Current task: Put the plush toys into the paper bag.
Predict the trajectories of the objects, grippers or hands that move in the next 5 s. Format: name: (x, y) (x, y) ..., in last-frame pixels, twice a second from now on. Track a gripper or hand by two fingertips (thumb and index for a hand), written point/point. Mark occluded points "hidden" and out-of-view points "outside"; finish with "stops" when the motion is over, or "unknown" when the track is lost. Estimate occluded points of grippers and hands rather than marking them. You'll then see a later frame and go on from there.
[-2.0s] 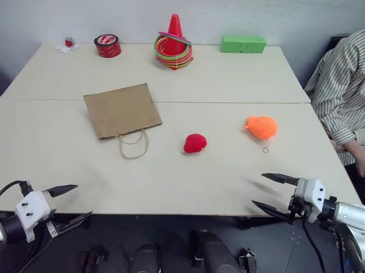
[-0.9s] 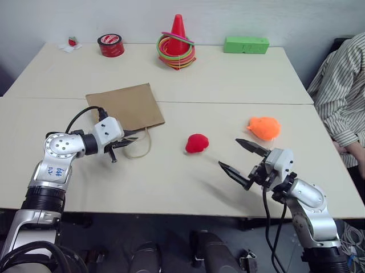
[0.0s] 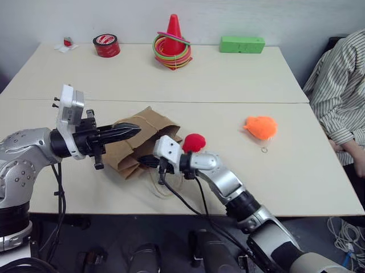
brown paper bag: (139, 143) (127, 150) (128, 147) (137, 147) (134, 149) (134, 148) (131, 152) (129, 159) (130, 160) stops
orange plush toy: (262, 127) (257, 127) (257, 127) (263, 129) (255, 127) (245, 128) (159, 143) (146, 159) (145, 162) (145, 164) (144, 165)
left gripper: (140, 127)/(141, 130) (122, 105)/(123, 107) (123, 106)/(123, 109) (136, 115)/(137, 118) (142, 119)/(142, 121) (141, 118)/(142, 121) (146, 112)/(147, 114) (150, 117)/(151, 119) (145, 122)/(145, 124) (140, 126)/(140, 129) (135, 131)/(135, 133)
right gripper: (138, 158)/(137, 160) (140, 158)/(140, 160) (153, 152)/(150, 161) (263, 147)/(243, 165) (271, 119)/(251, 133) (244, 123)/(241, 127) (158, 136)/(155, 144) (139, 155)/(137, 163) (155, 148)/(152, 160) (176, 137)/(171, 153) (196, 126)/(190, 147)
hand on the left: (331, 141)/(334, 150) (326, 139)/(328, 148) (326, 137)/(327, 147) (332, 140)/(333, 148) (327, 136)/(328, 144) (330, 136)/(331, 144) (327, 134)/(328, 143) stops

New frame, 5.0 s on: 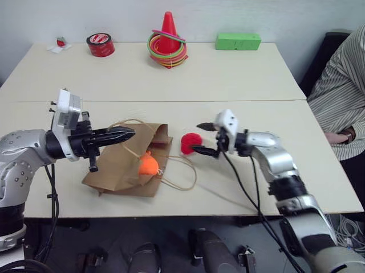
brown paper bag: (128, 162) (123, 161) (120, 160) (111, 141) (108, 154) (106, 155) (109, 155) (108, 156) (112, 158) (162, 141) (171, 145)
orange plush toy: (144, 165) (136, 165) (135, 164) (121, 147) (121, 156) (117, 159) (120, 159) (119, 160) (122, 162) (168, 150) (174, 151)
red plush toy: (191, 143) (194, 143) (150, 156) (137, 139) (140, 140) (141, 144) (144, 144) (142, 145) (146, 150) (176, 127) (182, 129)
left gripper: (135, 131)/(135, 133) (124, 126)/(124, 129) (132, 126)/(133, 129) (137, 133)/(137, 135) (130, 132)/(131, 135) (131, 132)/(131, 135) (129, 131)/(130, 134) (129, 131)/(129, 134) (130, 130)/(131, 133) (123, 102)/(124, 105) (125, 113)/(130, 122)
right gripper: (196, 126)/(190, 147) (190, 140)/(186, 148) (144, 153)/(140, 165) (130, 135)/(126, 145) (131, 135)/(128, 144) (131, 139)/(127, 151) (162, 144)/(156, 159) (164, 150)/(159, 163) (163, 165)/(162, 168) (206, 121)/(205, 123) (219, 115)/(218, 118)
hand on the left: (326, 133)/(327, 142) (326, 134)/(327, 143) (323, 132)/(325, 141) (321, 131)/(322, 140) (321, 131)/(322, 140) (319, 129)/(320, 138) (323, 134)/(325, 142) (321, 134)/(323, 142) (323, 135)/(326, 143) outside outside
hand on the right: outside outside outside outside outside outside (351, 167)/(355, 175) (345, 165)/(348, 172) (347, 166)/(350, 173) outside outside

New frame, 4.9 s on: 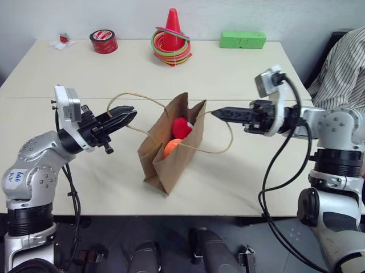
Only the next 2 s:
brown paper bag: (172, 145) (171, 145) (172, 145) (178, 144) (191, 152)
red plush toy: (182, 129) (181, 129) (183, 129) (185, 130) (204, 144)
left gripper: (133, 107)/(137, 112) (92, 136)/(104, 162) (140, 144)/(160, 167) (162, 149)/(172, 157) (171, 151)/(174, 155)
right gripper: (212, 111)/(211, 113) (249, 129)/(248, 138) (201, 158)/(200, 161) (194, 165)/(194, 167) (240, 159)/(240, 161)

